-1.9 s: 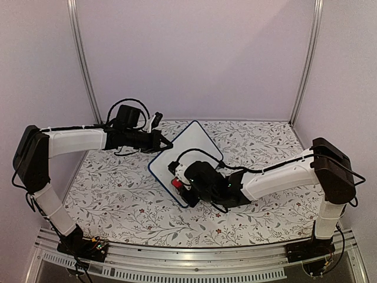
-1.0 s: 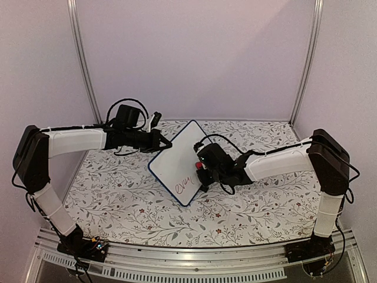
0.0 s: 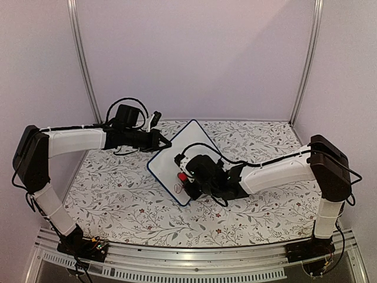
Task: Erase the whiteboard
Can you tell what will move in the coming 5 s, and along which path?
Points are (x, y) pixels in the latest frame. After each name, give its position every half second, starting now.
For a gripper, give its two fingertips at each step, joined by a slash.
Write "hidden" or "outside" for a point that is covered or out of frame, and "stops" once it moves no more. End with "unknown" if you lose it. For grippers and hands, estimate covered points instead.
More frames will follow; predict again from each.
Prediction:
red eraser: (184, 180) (179, 185) (177, 188) (194, 179) (201, 175) (197, 174) (192, 175) (184, 180) (177, 185) (179, 187) (186, 189)
robot's right gripper: (184, 183)/(187, 181) (178, 188)/(181, 186) (176, 191)/(178, 188) (193, 183)/(196, 181) (202, 175)/(205, 174) (197, 176)/(200, 175) (191, 178)/(194, 176) (183, 184)/(185, 182) (176, 189)/(178, 187) (173, 191)/(176, 189) (190, 184)/(192, 182)

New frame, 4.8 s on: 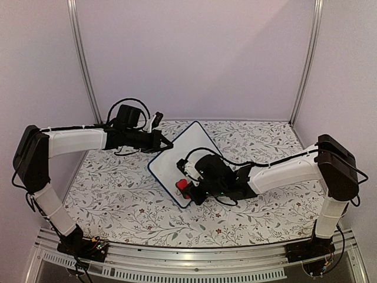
red eraser: (184, 188) (189, 190) (190, 199) (185, 197) (182, 195) (185, 197) (184, 195) (178, 187) (186, 195) (186, 188) (191, 188)
robot's right gripper: (184, 190)/(187, 188) (191, 191)/(193, 189) (193, 205)/(195, 202) (185, 200)/(187, 198) (183, 196)/(185, 193) (189, 200)/(191, 197) (189, 199)/(191, 196) (177, 187)/(179, 184) (190, 199)/(192, 196) (190, 193)/(192, 191) (187, 186)/(189, 184)

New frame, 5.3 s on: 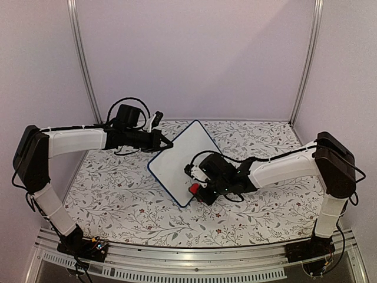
red eraser: (196, 192) (192, 182) (189, 182) (188, 188) (194, 184) (205, 175) (210, 170) (197, 173) (191, 175) (196, 173) (195, 177)
robot's right gripper: (198, 194)/(200, 191) (192, 181)/(194, 179) (190, 185)/(192, 183) (188, 192)/(190, 189) (196, 184)/(199, 182) (204, 178)/(207, 176) (211, 170)/(214, 169) (197, 173)/(200, 171) (190, 178)/(193, 176) (199, 173)/(202, 171) (195, 179)/(198, 178)

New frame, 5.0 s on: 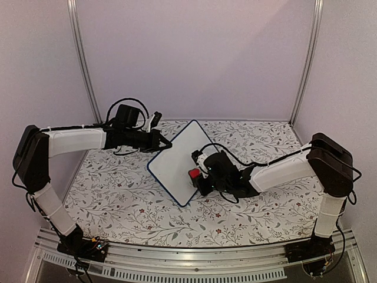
red eraser: (195, 177) (187, 183) (200, 162) (193, 172) (193, 181) (189, 174) (192, 167) (211, 151) (238, 154) (242, 163) (242, 167)
robot's right gripper: (194, 180)/(197, 179) (187, 185)/(190, 183) (199, 164)/(202, 163) (191, 176)/(193, 175) (192, 183)/(195, 183) (189, 174)/(192, 173) (189, 162)/(191, 162) (212, 150)/(215, 150) (238, 154)/(241, 154) (245, 171)/(248, 171) (238, 167)/(250, 170)

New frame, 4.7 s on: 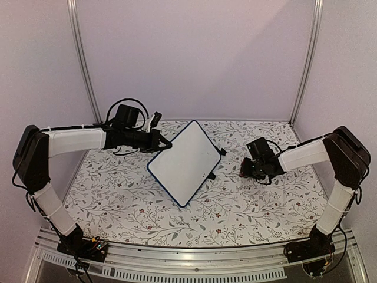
red eraser: (244, 168) (240, 167) (249, 162) (252, 164) stops
black easel stand: (206, 156) (206, 156) (206, 156) (206, 156) (206, 156) (206, 156) (206, 156) (206, 156) (206, 156) (203, 155) (197, 161)
robot's right gripper: (242, 169)/(250, 171) (237, 166)/(252, 170) (248, 159)/(264, 160) (251, 165)/(267, 165) (253, 150)/(271, 150) (239, 150)/(254, 147) (227, 147)/(235, 141) (228, 151)/(235, 145) (224, 155)/(230, 149) (223, 154)/(224, 153) (220, 162)/(221, 161)

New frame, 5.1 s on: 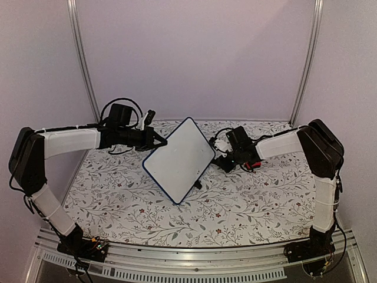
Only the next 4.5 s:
blue-framed whiteboard: (180, 160) (180, 160) (178, 161) (177, 160) (182, 154) (190, 145) stops
black easel stand: (196, 163) (193, 169) (191, 169) (190, 169) (192, 165) (196, 160) stops
robot's left gripper: (166, 143)/(166, 143) (166, 143)/(166, 142) (165, 142)/(167, 142) (159, 143)/(171, 138) (136, 129)/(150, 121) (137, 138)/(147, 132) (135, 152)/(147, 148) (149, 157)/(160, 153) (138, 148)/(150, 144) (144, 159)/(156, 156)
robot's right gripper: (217, 164)/(218, 163) (213, 169)/(214, 167) (210, 170)/(212, 169) (211, 170)/(212, 169) (217, 170)/(218, 170) stops

